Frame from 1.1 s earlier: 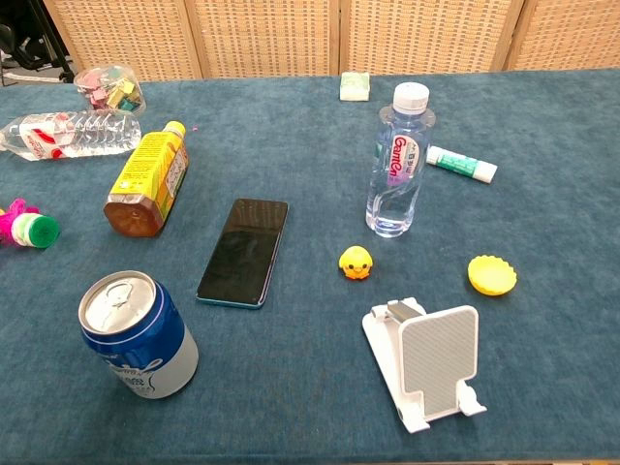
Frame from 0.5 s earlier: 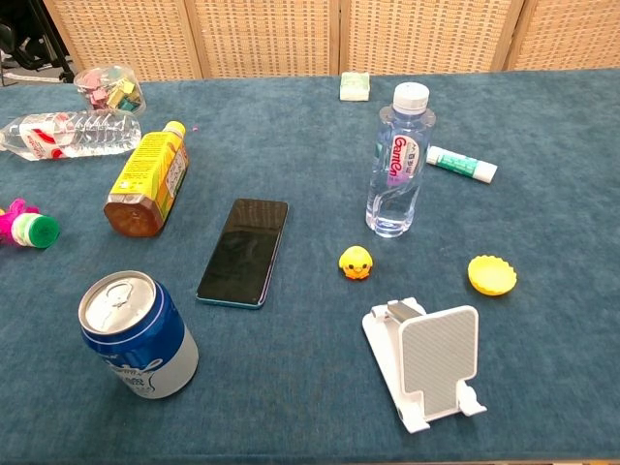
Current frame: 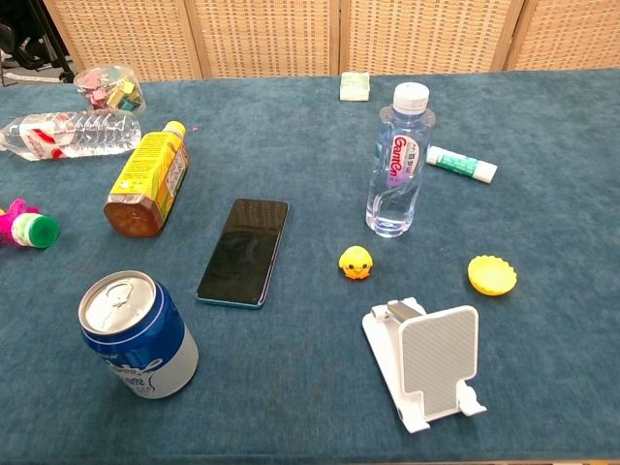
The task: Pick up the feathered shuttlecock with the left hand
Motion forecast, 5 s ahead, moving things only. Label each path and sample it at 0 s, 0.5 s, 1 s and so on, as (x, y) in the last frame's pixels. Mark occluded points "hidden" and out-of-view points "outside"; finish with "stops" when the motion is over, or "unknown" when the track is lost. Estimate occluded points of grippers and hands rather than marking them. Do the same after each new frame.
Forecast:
colorful feathered shuttlecock: (23, 226) (23, 226) (23, 226) (23, 226) (23, 226) (23, 226) (22, 225) (21, 223) (16, 210) (8, 178) (16, 153)

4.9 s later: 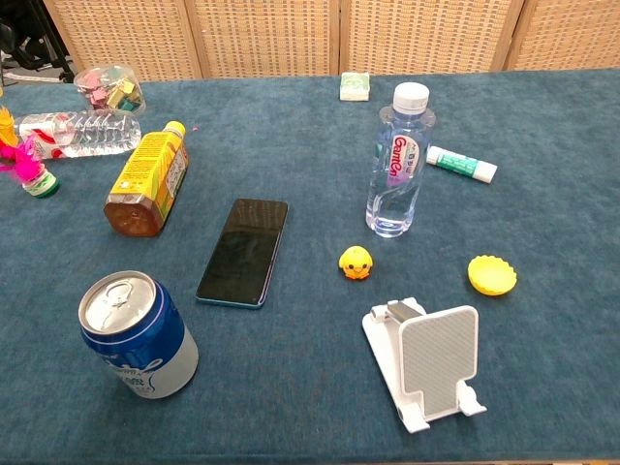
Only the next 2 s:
colorful feathered shuttlecock: (16, 155) (16, 147) (21, 127) stops

